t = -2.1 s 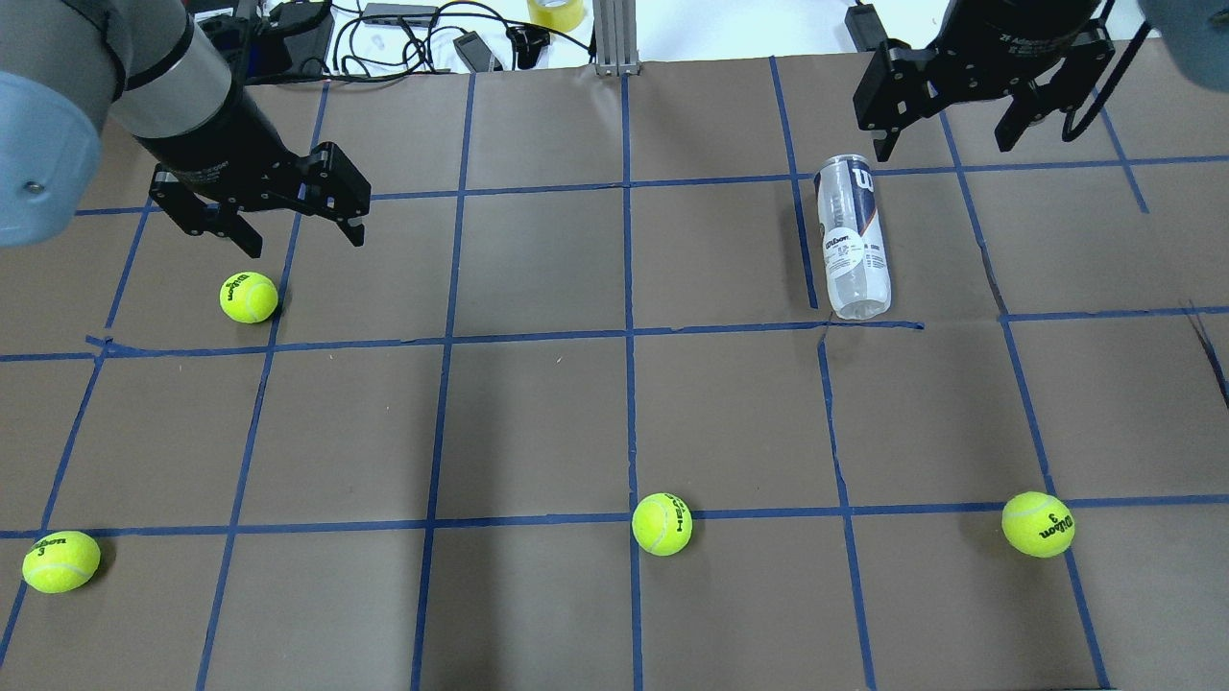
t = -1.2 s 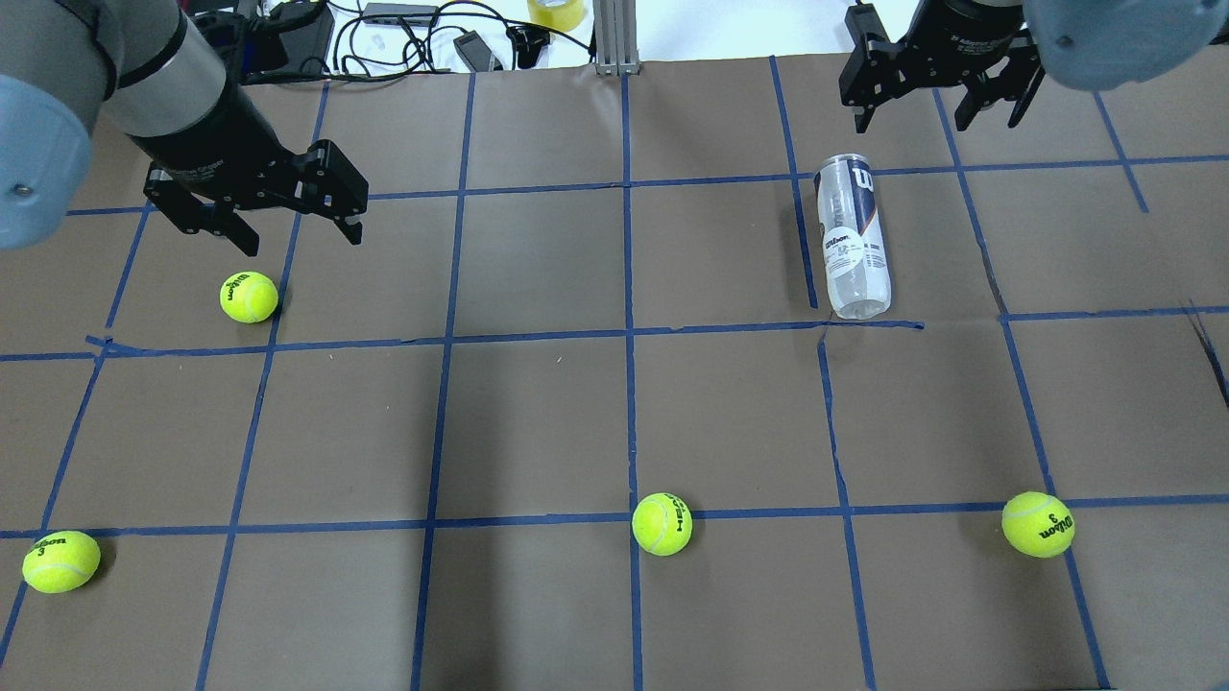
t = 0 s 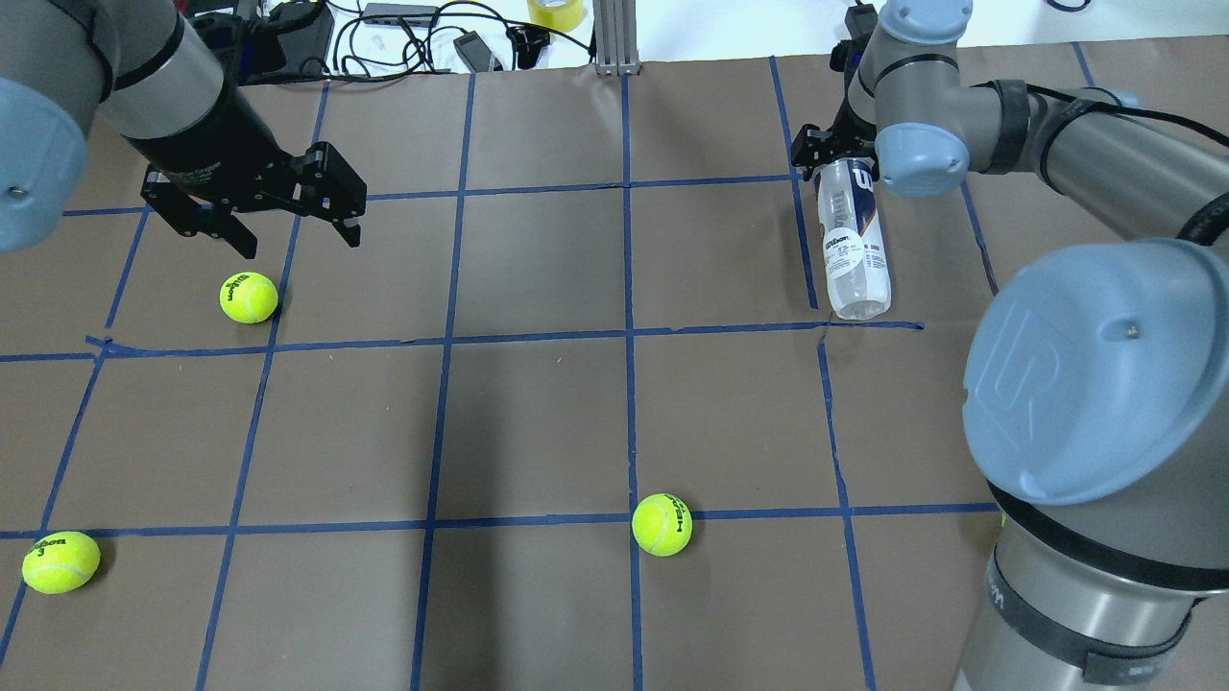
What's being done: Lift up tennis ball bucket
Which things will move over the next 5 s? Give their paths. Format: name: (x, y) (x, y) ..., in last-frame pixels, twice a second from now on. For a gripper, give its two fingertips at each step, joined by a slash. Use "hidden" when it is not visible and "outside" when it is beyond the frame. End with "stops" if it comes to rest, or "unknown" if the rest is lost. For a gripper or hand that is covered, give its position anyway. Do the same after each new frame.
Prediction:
clear tennis ball can: (853, 236) (853, 236) (802, 246) (745, 256) (695, 261) (657, 257) (620, 264) (597, 280) (581, 295) stops
robot's right gripper: (811, 171)/(874, 172) (809, 182)/(869, 183) (810, 177)/(861, 177) (715, 171)/(768, 161) (616, 236)/(655, 198) (575, 265)/(585, 214) (535, 291)/(537, 241) (528, 297)/(533, 247) (514, 314)/(523, 255) (558, 289)/(571, 229) (680, 226)/(711, 168)

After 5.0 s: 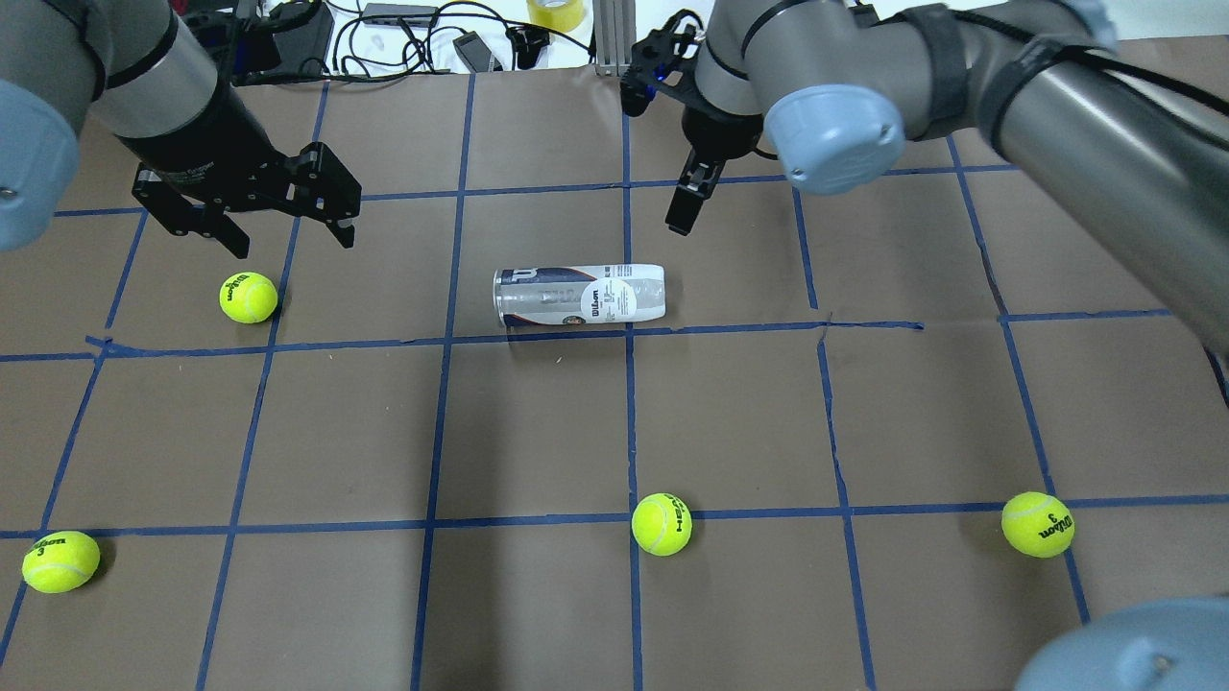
clear tennis ball can: (580, 296) (580, 296) (580, 296) (580, 296) (580, 296) (580, 296) (580, 296) (580, 296) (581, 294) (555, 275) (490, 228)
robot's left gripper: (251, 250)/(347, 239) (256, 248)/(351, 237) (287, 240)/(375, 230) (348, 229)/(423, 217) (403, 244)/(467, 228) (439, 258)/(495, 239) (465, 272)/(517, 251) (488, 288)/(535, 263) (509, 292)/(534, 278) (497, 255)/(512, 245) (457, 156)/(460, 154)
robot's right gripper: (678, 227)/(708, 168) (758, 203)/(815, 144) (809, 184)/(895, 137) (822, 169)/(926, 147) (846, 179)/(956, 166) (868, 193)/(983, 193) (872, 194)/(986, 196) (871, 200)/(986, 202) (866, 193)/(980, 195) stops

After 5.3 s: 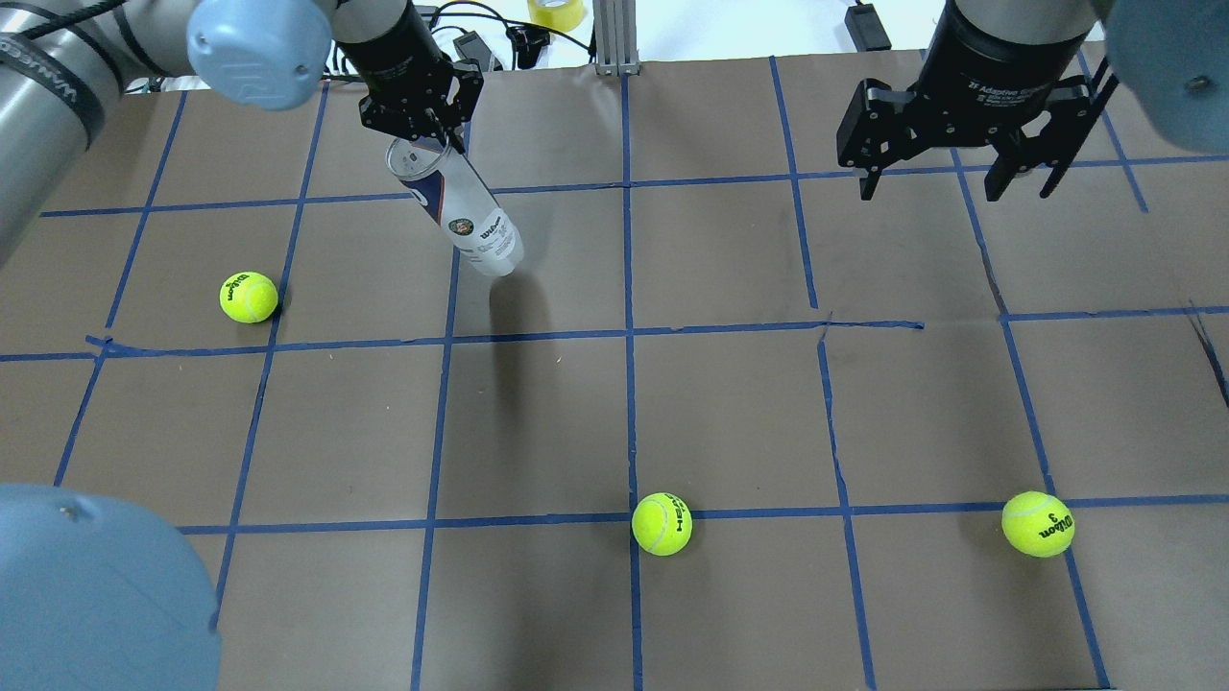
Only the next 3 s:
clear tennis ball can: (455, 203) (476, 195) (500, 201) (520, 213) stops
robot's left gripper: (453, 148)/(457, 147) (485, 143)/(489, 143) (524, 167)/(530, 167) (509, 174)/(542, 172) (443, 128)/(529, 125) (288, 133)/(383, 123) (231, 181)/(330, 175)
robot's right gripper: (870, 190)/(984, 192) (871, 192)/(985, 193) (872, 192)/(986, 194) (872, 193)/(986, 194) (871, 182)/(987, 183) (871, 160)/(987, 161) (848, 131)/(958, 131)

